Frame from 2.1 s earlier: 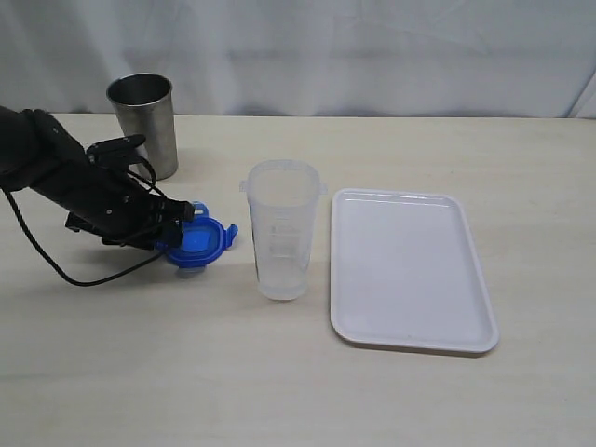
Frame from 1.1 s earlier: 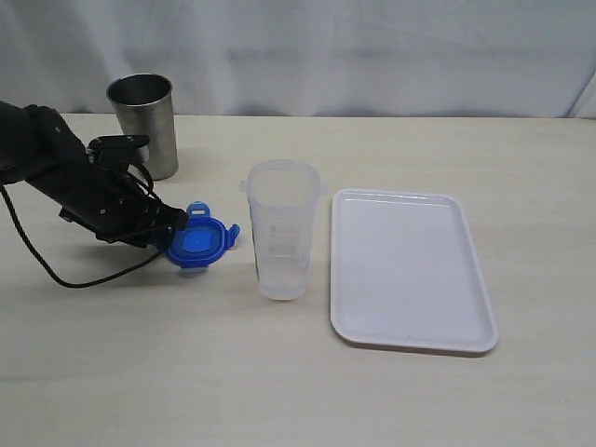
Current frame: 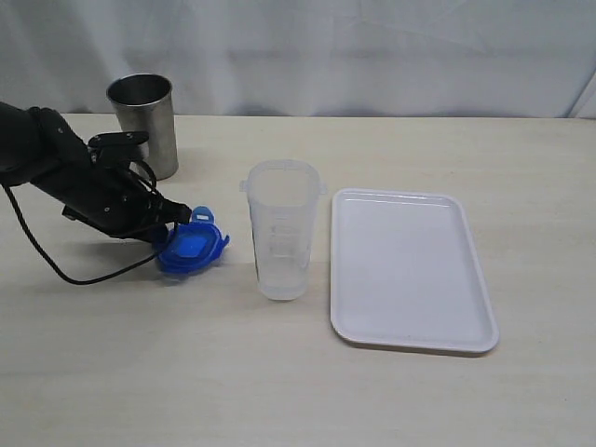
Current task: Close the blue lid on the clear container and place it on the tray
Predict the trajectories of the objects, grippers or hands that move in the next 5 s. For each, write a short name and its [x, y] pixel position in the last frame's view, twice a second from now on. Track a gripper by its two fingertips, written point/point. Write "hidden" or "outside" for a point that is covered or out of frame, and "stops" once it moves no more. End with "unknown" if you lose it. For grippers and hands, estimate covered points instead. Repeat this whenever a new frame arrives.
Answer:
blue lid: [190, 245] [206, 180] [222, 116] [237, 51] [262, 81] [286, 111] [293, 119] [287, 111] [284, 106] stops
robot's left gripper: [161, 235]/[164, 235] [161, 214]/[163, 214] [151, 125]/[153, 126] [219, 8]/[221, 12] [284, 56]/[284, 60] [295, 88]/[295, 91] [287, 81]/[287, 85] [287, 50]/[287, 54] [282, 79]/[282, 83] [275, 92]/[275, 95] [287, 69]/[287, 73]

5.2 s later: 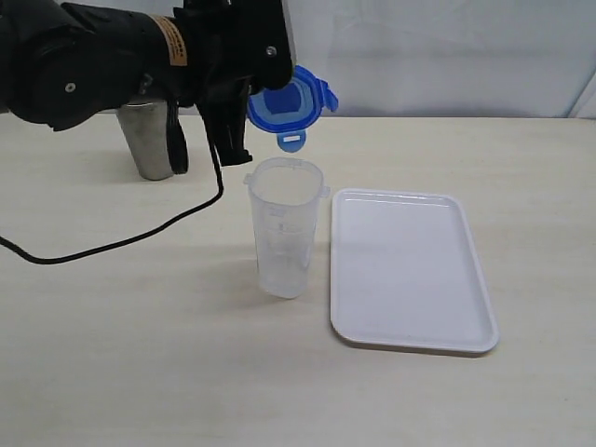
blue lid: [288, 102] [280, 107] [281, 115] [290, 126] [292, 128] [296, 129] [300, 135] [296, 133] [298, 133] [299, 146] [293, 156]
robot's left gripper: [277, 60]/[277, 63] [265, 62]/[266, 66] [274, 80]/[275, 83] [280, 88]/[280, 92] [287, 89]/[288, 92] [299, 93]/[299, 96] [301, 95]/[301, 99] [296, 91]/[296, 95] [304, 99]/[303, 103] [298, 125]/[297, 128] [295, 133]/[294, 136]

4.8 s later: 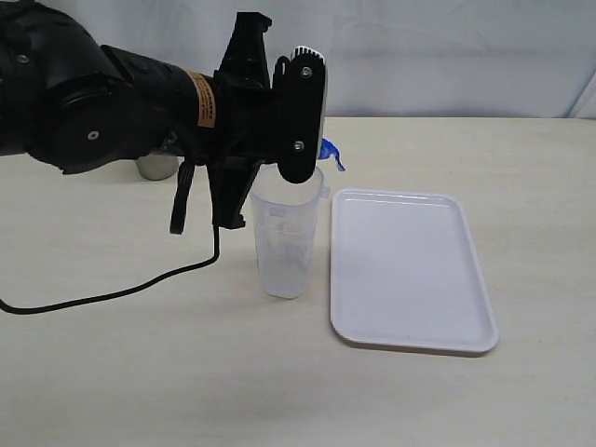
blue lid: [294, 154] [292, 162] [289, 171] [287, 177] [286, 181] [286, 183] stops
robot's left gripper: [297, 130]/[296, 134] [309, 145]/[308, 148] [292, 167]/[292, 170] [289, 184]/[288, 187] [286, 195]/[285, 199] [283, 202]/[283, 206] [283, 202]/[283, 206] [287, 200]/[287, 204] [285, 205]/[284, 208] stops

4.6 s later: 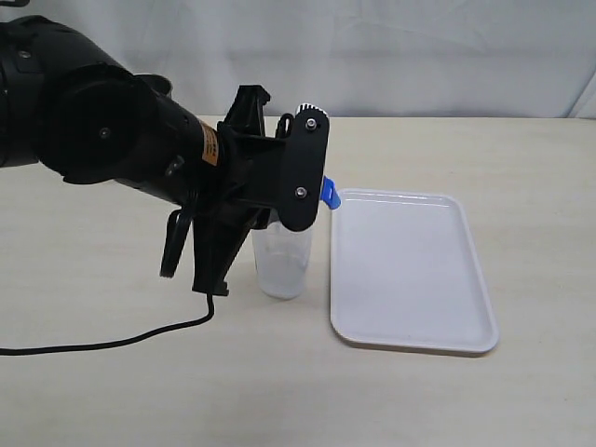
robot's left gripper: [285, 208]/[285, 212] [287, 206]/[286, 210] [284, 207]/[283, 210] [286, 198]/[282, 220] [288, 181]/[278, 244] [242, 116]/[257, 197] [165, 84]/[192, 145] [68, 45]/[118, 78] [60, 12]/[111, 28] [142, 130]/[172, 157] [154, 216]/[178, 240]

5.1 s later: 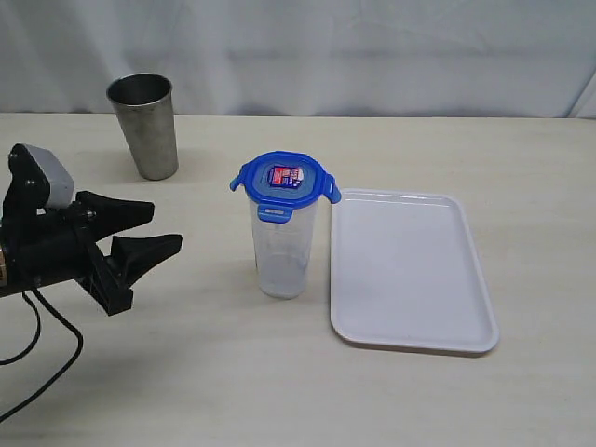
robot's left gripper: [154, 210]/[180, 241] [158, 197]/[199, 262] [194, 221]/[219, 287] [252, 207]/[268, 274] [296, 211]/[307, 277] [305, 211]/[317, 278] [305, 211]/[318, 277] stops

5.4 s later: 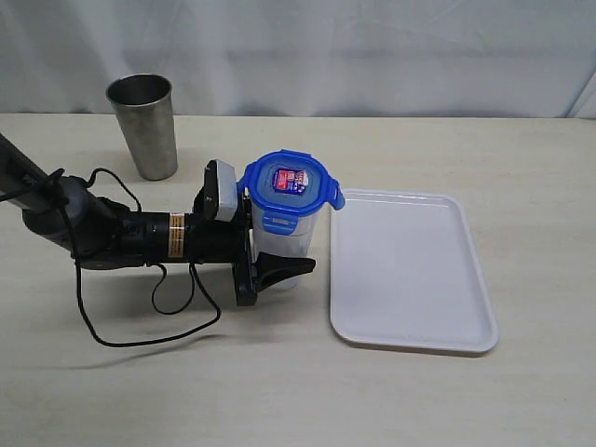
robot's right gripper: outside outside outside outside [444, 39]/[478, 43] [313, 139]/[347, 157] [302, 164]/[336, 174] [329, 149]/[367, 157] [316, 174]/[351, 188] [304, 177]/[337, 193] [302, 179]/[322, 191]

